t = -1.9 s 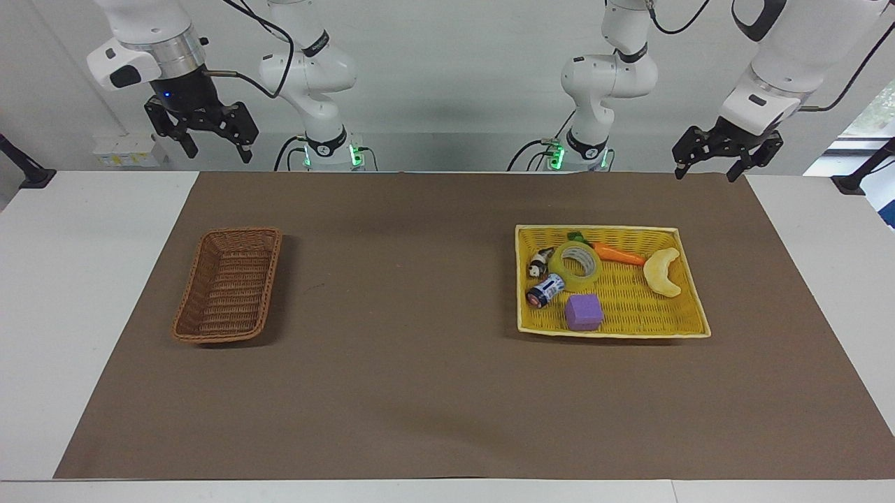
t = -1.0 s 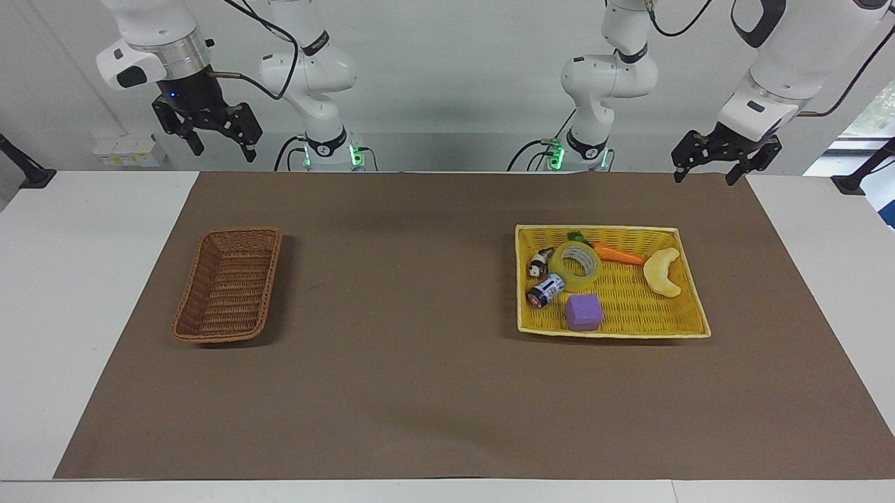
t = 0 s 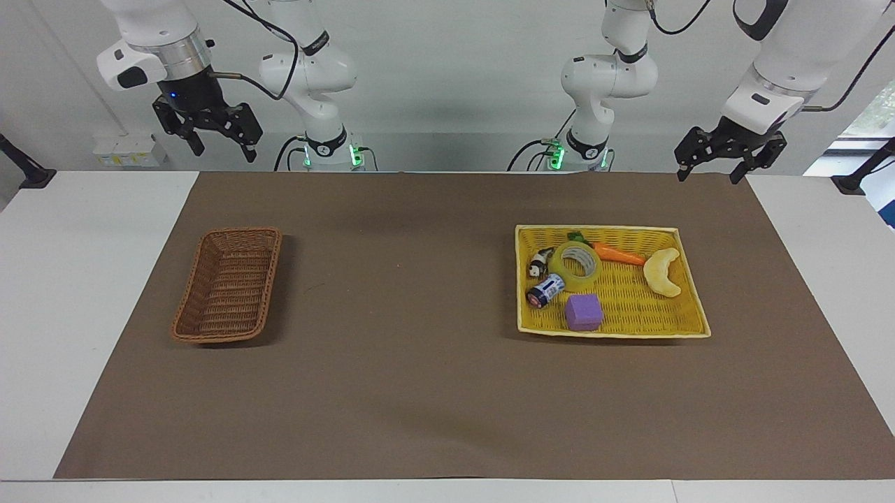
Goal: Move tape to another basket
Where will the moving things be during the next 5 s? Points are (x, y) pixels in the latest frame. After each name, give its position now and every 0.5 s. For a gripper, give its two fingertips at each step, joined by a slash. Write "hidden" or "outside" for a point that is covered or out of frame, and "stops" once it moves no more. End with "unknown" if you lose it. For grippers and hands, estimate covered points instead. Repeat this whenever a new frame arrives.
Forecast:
yellow tape roll: (575, 264) (575, 264) (575, 264) (575, 264) (575, 264) (575, 264) (575, 264) (575, 264) (576, 264) (583, 265) (607, 260)
robot's left gripper: (684, 178)/(733, 180) (682, 182)/(731, 184) (675, 189)/(724, 192) (664, 194)/(713, 200) (627, 229)/(670, 234) (591, 268)/(628, 267) (583, 276)/(619, 273) (583, 276)/(619, 273) (582, 274)/(602, 272) (595, 270)/(604, 269) (621, 266)/(630, 264)

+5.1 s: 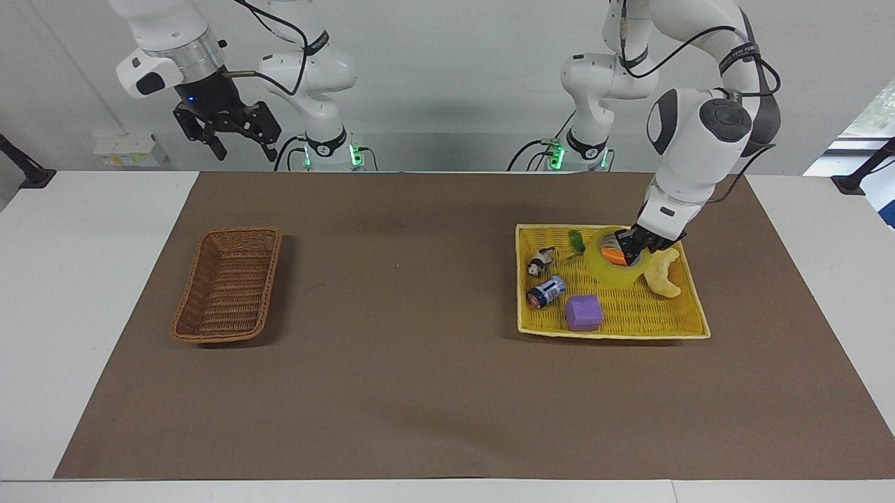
yellow tape roll: (615, 258) (612, 242) (585, 225) (526, 219) (509, 222) (498, 224) (493, 224) (460, 223) (361, 224) (268, 249) (246, 271)
robot's left gripper: (630, 262)/(639, 261) (629, 249)/(639, 248) (598, 233)/(607, 233) (538, 226)/(547, 227) (518, 230)/(527, 232) (509, 231)/(519, 234) (508, 215)/(543, 224) (533, 198)/(564, 208) (607, 215)/(645, 219) (664, 190)/(714, 193) (682, 172)/(733, 175)
robot's right gripper: (226, 157)/(274, 158) (323, 202)/(369, 192) (419, 224)/(461, 210) (480, 228)/(519, 216) (474, 229)/(511, 214) (483, 227)/(499, 220) (482, 230)/(482, 230) (466, 232)/(466, 232) (349, 231)/(349, 231) (260, 258)/(260, 258) (245, 277)/(245, 277)

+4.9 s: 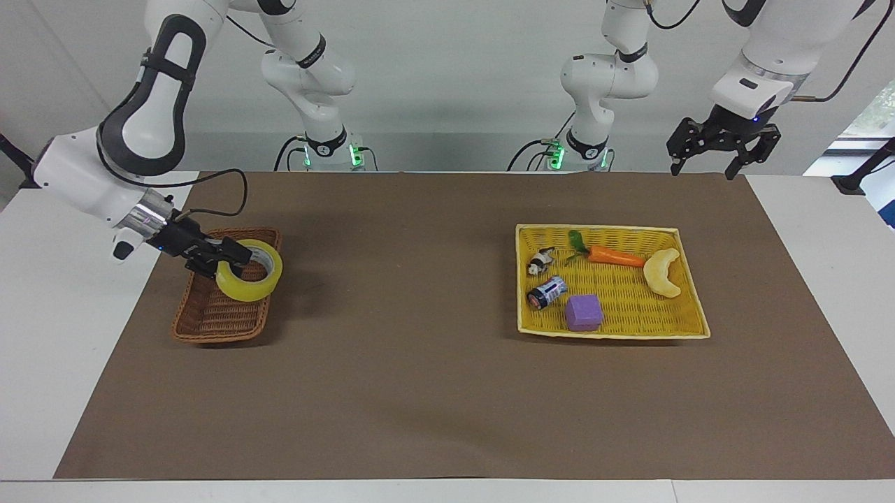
yellow tape roll: (249, 271) (232, 268) (232, 270) (229, 273) (225, 280) stops
robot's left gripper: (678, 172)/(729, 176) (697, 188)/(749, 189) stops
robot's right gripper: (246, 277)/(246, 277) (229, 275)/(229, 274) (227, 276)/(237, 271) (210, 281)/(237, 267) (182, 307)/(220, 295) (194, 301)/(240, 301) (223, 241)/(268, 246) (200, 159)/(245, 165) (199, 155)/(244, 159) (192, 147)/(239, 150) (180, 142)/(228, 146)

